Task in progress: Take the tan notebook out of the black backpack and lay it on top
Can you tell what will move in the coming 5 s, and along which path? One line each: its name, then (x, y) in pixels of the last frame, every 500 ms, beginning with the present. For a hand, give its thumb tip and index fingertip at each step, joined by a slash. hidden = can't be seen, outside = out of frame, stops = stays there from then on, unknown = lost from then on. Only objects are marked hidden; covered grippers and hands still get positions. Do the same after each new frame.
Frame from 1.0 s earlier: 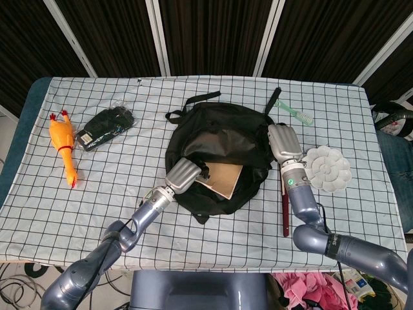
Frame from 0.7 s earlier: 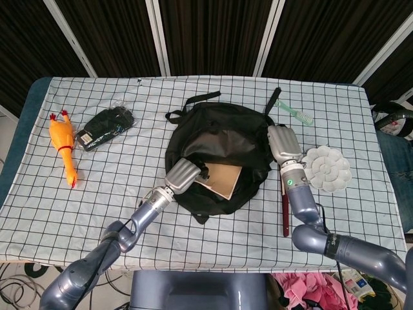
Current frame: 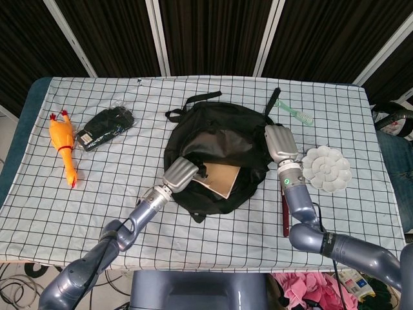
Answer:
tan notebook: (218, 169) (216, 169) (208, 167) (185, 143) (157, 112) (163, 114) (185, 115) (215, 134) (215, 154) (204, 166) (201, 170)
left robot hand: (205, 176)/(204, 169) (201, 179)/(207, 173) (191, 167)/(194, 152) (163, 135)/(166, 119) (134, 99)/(137, 91) (141, 102)/(144, 94) (167, 103)/(170, 95) (201, 123)/(199, 109) (197, 149)/(204, 131) (182, 166)/(192, 132) (136, 188)/(141, 150)
right robot hand: (256, 144)/(256, 130) (259, 144)/(259, 130) (260, 144)/(260, 130) (261, 151)/(261, 136) (252, 179)/(251, 159) (255, 211)/(252, 182) (303, 198)/(300, 163) (314, 193)/(313, 158) (309, 194)/(307, 159) (303, 195)/(301, 161) (318, 210)/(318, 174)

